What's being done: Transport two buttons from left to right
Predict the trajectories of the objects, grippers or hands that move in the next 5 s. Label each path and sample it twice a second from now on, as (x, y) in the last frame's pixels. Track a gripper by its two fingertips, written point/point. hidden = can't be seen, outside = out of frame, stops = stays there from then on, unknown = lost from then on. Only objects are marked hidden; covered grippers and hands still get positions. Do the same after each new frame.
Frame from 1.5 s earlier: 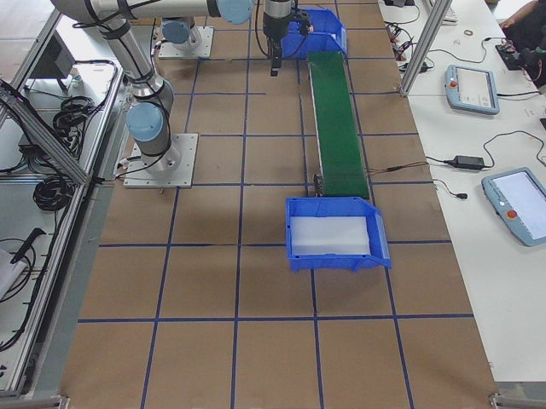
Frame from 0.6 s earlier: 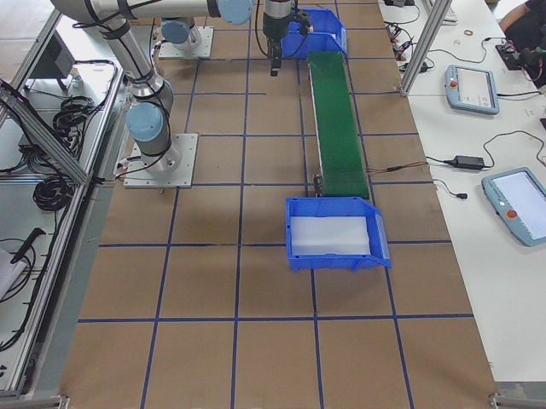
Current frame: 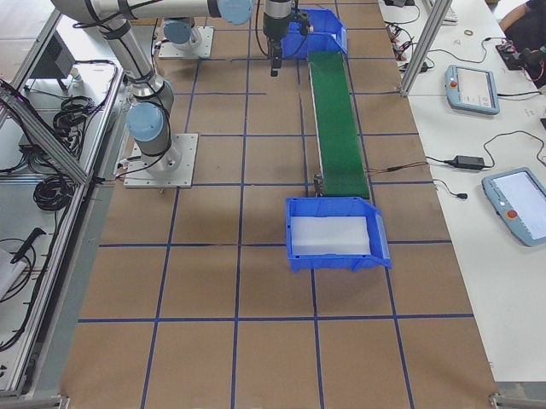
robot's left gripper: outside outside/(317, 5) (321, 14)/(319, 22) (322, 24)/(318, 32) (327, 32)/(323, 39) (327, 32)/(324, 40) (325, 35)/(323, 42) (325, 38)/(323, 45) (325, 40)/(323, 44) (326, 29)/(326, 32) (324, 17)/(325, 20)

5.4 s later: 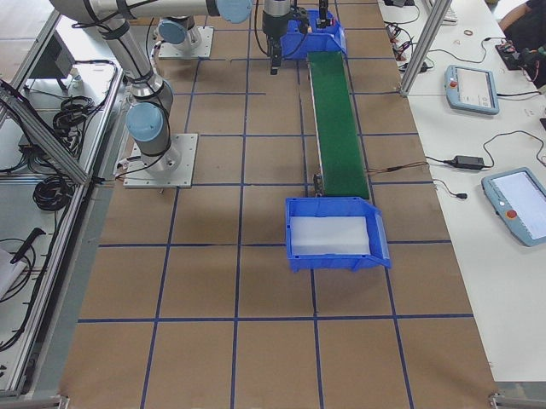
red-capped push button: (324, 23) (325, 35) (325, 48) (325, 55) (326, 58) (327, 60) (327, 62) (327, 63) (328, 65) stops
robot's left gripper: (325, 23)/(324, 27) (326, 38)/(323, 42) (326, 49)/(324, 53) (326, 49)/(325, 55) (325, 22)/(327, 30) (319, 11)/(322, 21) (312, 15)/(314, 27) (306, 23)/(309, 34) (306, 28)/(310, 39) (305, 28)/(309, 40) (302, 28)/(306, 40)

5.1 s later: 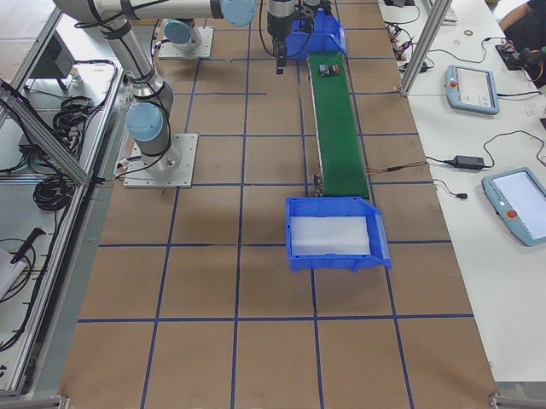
red-capped push button: (328, 70) (328, 72) (329, 74) (329, 76) (329, 78) (330, 80) (330, 82) (330, 84) (331, 86) stops
robot's left gripper: (301, 28)/(305, 40) (302, 25)/(306, 37) (300, 27)/(304, 40) (303, 30)/(306, 39) (305, 32)/(306, 33) (308, 25)/(309, 27) (308, 25)/(310, 29) (304, 18)/(305, 31) (310, 26)/(306, 37) stops

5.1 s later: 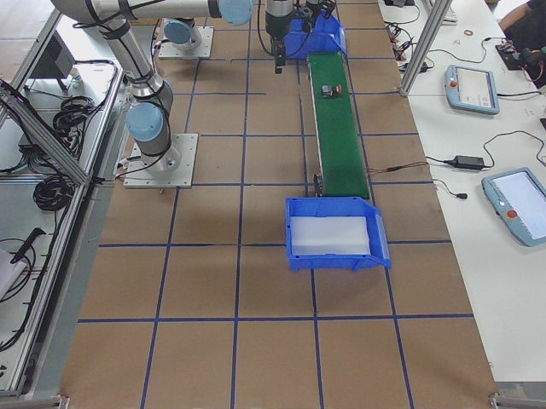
red-capped push button: (331, 90) (332, 92) (332, 95) (333, 97) (333, 99) (333, 101) (333, 103) (334, 105) (334, 107) (335, 110) (335, 112)
robot's left gripper: (312, 28)/(307, 38) (314, 28)/(308, 39) (314, 28)/(309, 39) (314, 30)/(311, 37) (315, 29)/(314, 32) (316, 19)/(316, 22) (318, 9)/(319, 12) (319, 16)/(320, 18) (325, 28)/(327, 30) (331, 38)/(333, 40) (332, 38)/(334, 41)
robot's right gripper: (275, 56)/(278, 73) (275, 56)/(278, 73) (275, 56)/(278, 73) (275, 56)/(278, 73) (274, 57)/(278, 73) (275, 58)/(278, 75) (275, 58)/(278, 74) (276, 59)/(279, 75) (292, 68)/(295, 85) (308, 81)/(312, 98) (317, 94)/(320, 111)

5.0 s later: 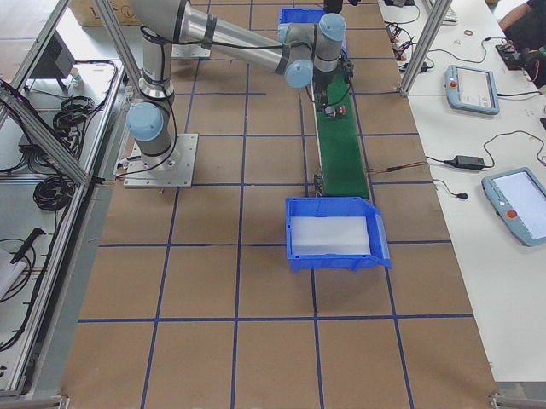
red-capped push button: (335, 112) (335, 114) (336, 116) (336, 118) (339, 143) (342, 169) (345, 195) (337, 214) (327, 232) (324, 233) (322, 235)
robot's left gripper: (332, 39)/(334, 42) (328, 17)/(331, 24) (315, 17)/(319, 24) (307, 27)/(312, 33) (301, 29)/(306, 36) (300, 33)/(304, 40) (307, 27)/(310, 34) (305, 27)/(309, 35) (303, 30)/(305, 39) (302, 34)/(304, 40) (305, 29)/(307, 34)
robot's right gripper: (317, 93)/(319, 111) (323, 100)/(325, 117) (330, 103)/(333, 120) (331, 111)/(334, 126) (332, 116)/(334, 123) (336, 138)/(340, 147) (338, 187)/(345, 197) (336, 226)/(342, 237) (321, 228)/(324, 238) stops

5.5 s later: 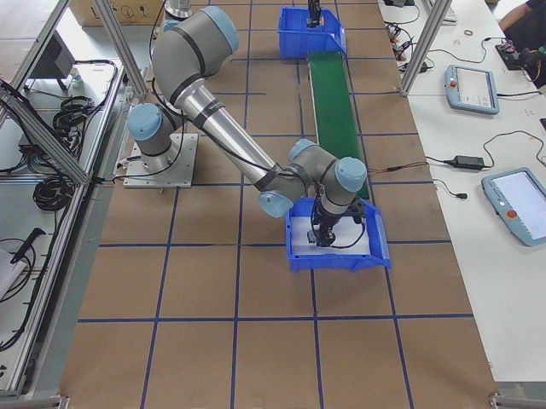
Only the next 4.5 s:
yellow-capped push button: (315, 22) (323, 18) (329, 26) (333, 36) (336, 42) hidden hidden hidden hidden hidden
robot's left gripper: (312, 23)/(314, 27) (321, 19)/(324, 22) (325, 29)/(329, 32) (329, 36)/(333, 39) (333, 45)/(337, 47) (333, 47)/(337, 49) (333, 48)/(337, 50) (333, 48)/(337, 51) (332, 49)/(336, 51) (325, 52)/(328, 55)
robot's right gripper: (316, 227)/(319, 244) (314, 222)/(319, 245) (313, 216)/(318, 240) (313, 194)/(319, 218) (311, 166)/(317, 189) (308, 129)/(313, 149) (309, 108)/(313, 127) (305, 103)/(308, 121) (303, 103)/(306, 121) (301, 95)/(304, 112)

